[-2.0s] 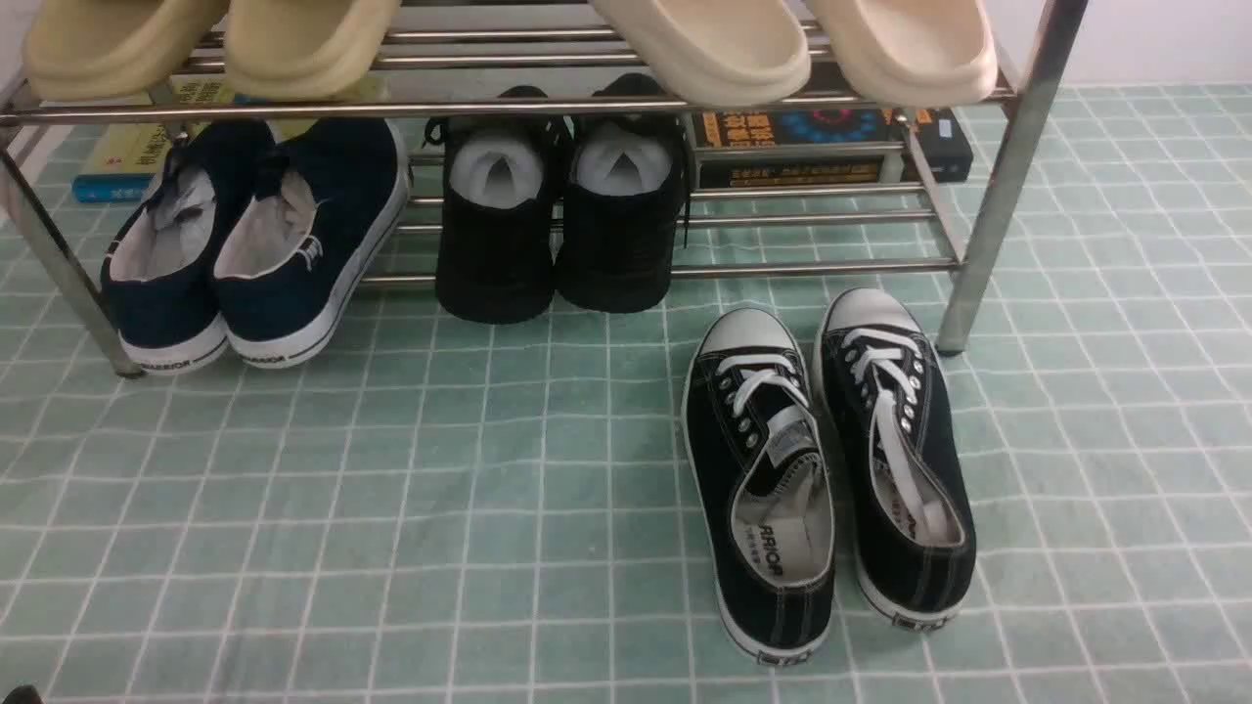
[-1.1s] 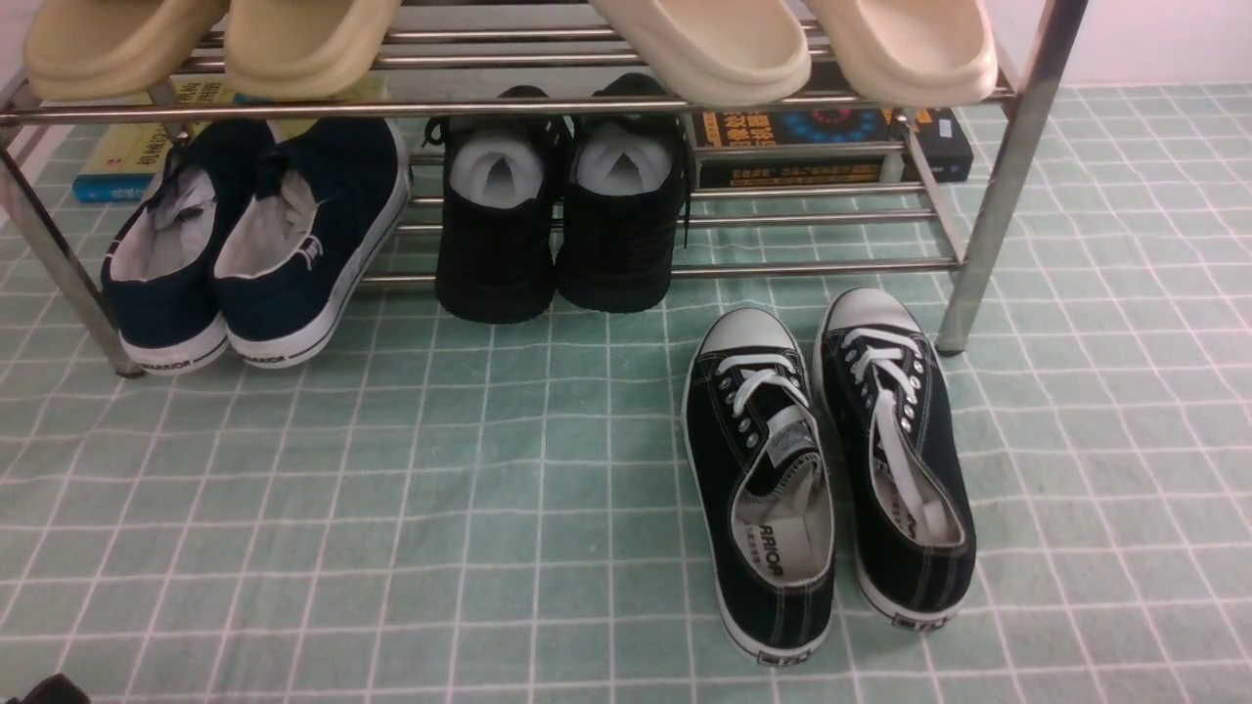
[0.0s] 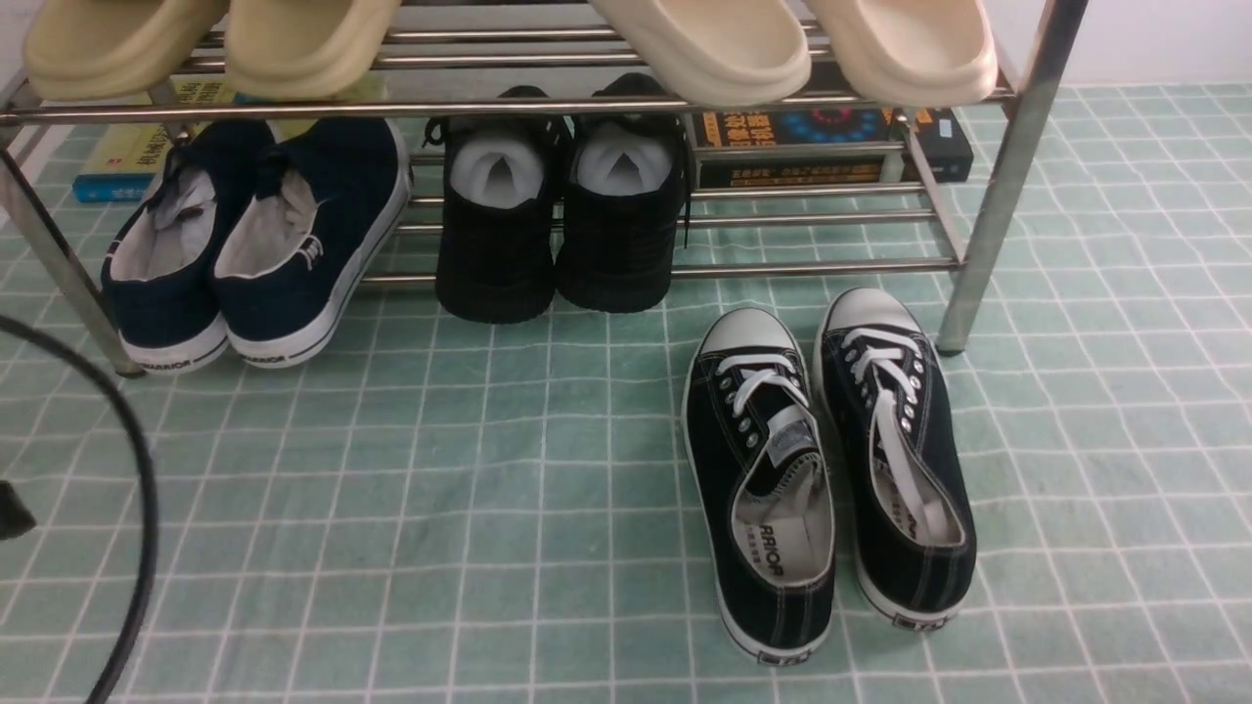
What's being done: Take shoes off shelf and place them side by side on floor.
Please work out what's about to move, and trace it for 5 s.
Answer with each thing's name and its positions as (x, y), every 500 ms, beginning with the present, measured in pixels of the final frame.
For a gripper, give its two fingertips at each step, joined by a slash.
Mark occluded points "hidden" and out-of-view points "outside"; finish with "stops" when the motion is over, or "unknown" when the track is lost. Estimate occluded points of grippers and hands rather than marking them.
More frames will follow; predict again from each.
navy slip-on shoe: (186, 246) (186, 246) (186, 246) (186, 246) (154, 268) (75, 323) (41, 391) (75, 477) (76, 520) stops
robot's left gripper: outside outside (31, 238)/(48, 230) (63, 276)/(120, 248) (115, 282)/(124, 278) outside outside outside outside outside (31, 390)/(33, 390)

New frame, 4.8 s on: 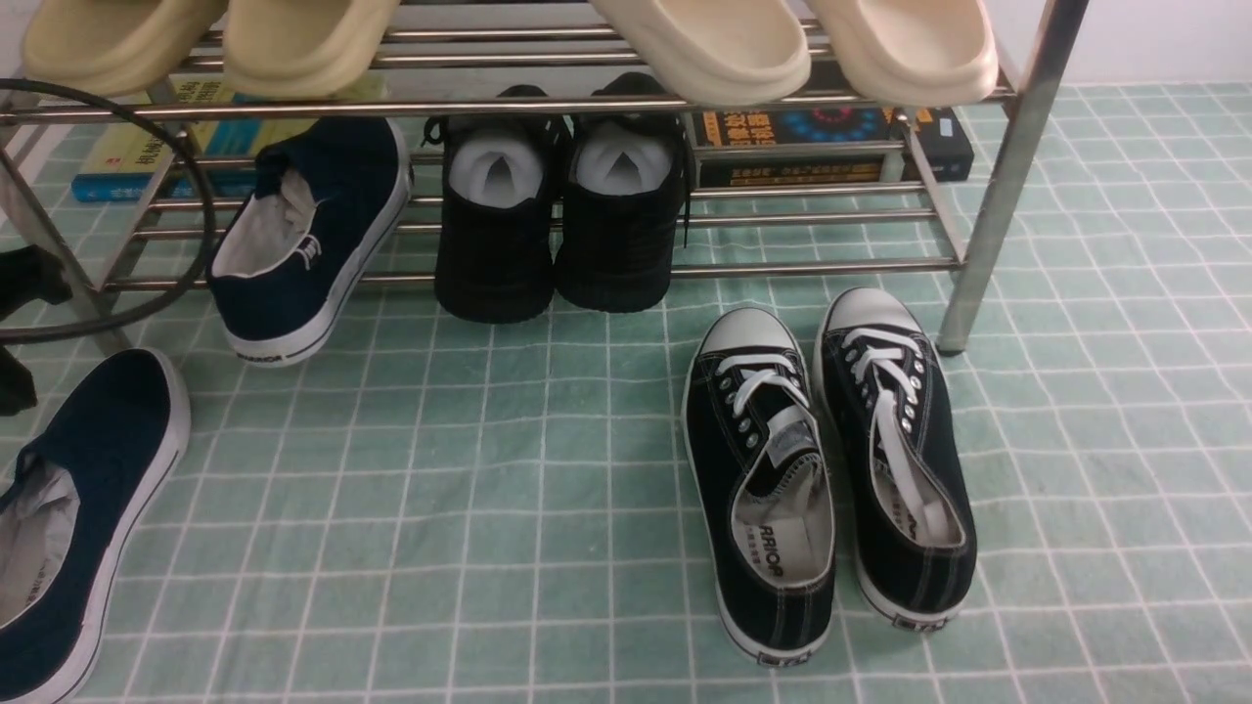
navy slip-on shoe: (311, 239) (311, 239) (311, 239) (311, 239) (305, 250) (253, 312) (211, 388) (199, 441) (184, 434) (209, 471) (215, 497)
robot's left gripper: (15, 389)/(15, 389) (37, 394)/(46, 390) (62, 328)/(123, 292) (177, 241)/(247, 211) (237, 281)/(277, 273) (157, 323)/(161, 322) (128, 449)/(133, 447) (121, 495)/(125, 493) (92, 488)/(96, 486) (117, 512)/(122, 510) (121, 530)/(134, 526)

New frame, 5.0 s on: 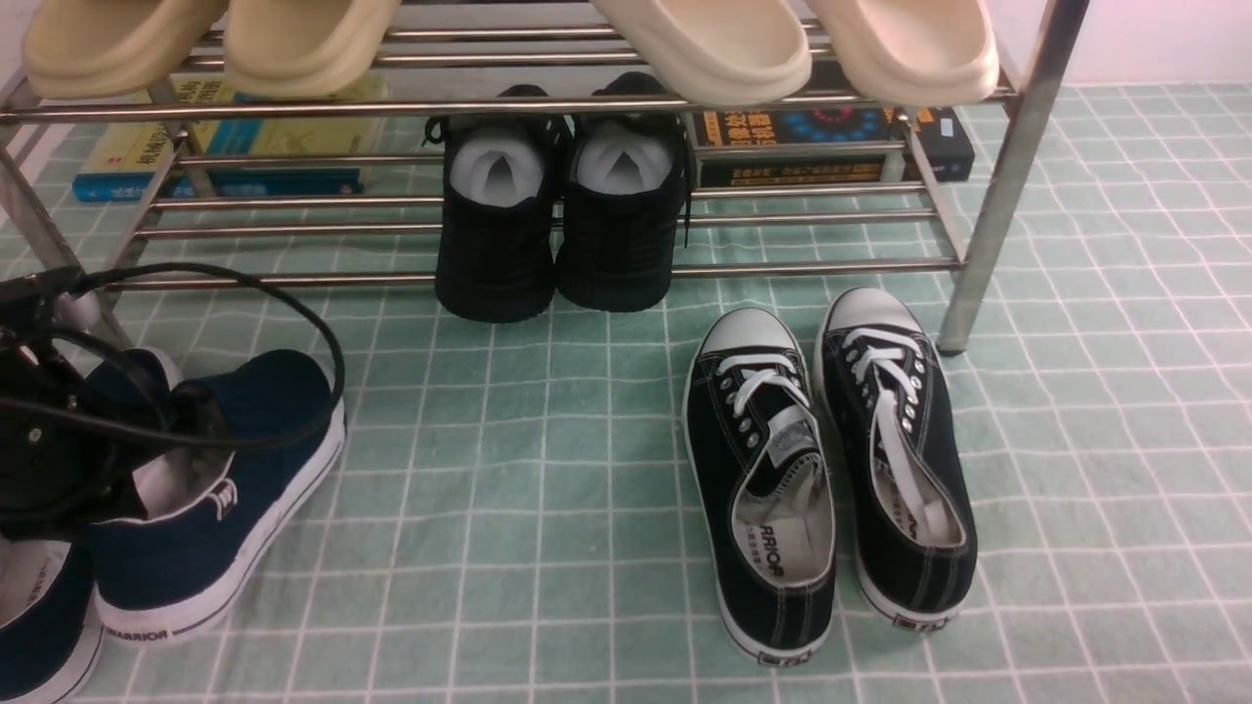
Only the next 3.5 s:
navy slip-on shoe: (215, 497) (217, 506) (218, 515) stops
robot's left gripper: (121, 530)/(134, 526) outside/(35, 489) outside outside outside/(2, 659) outside stops

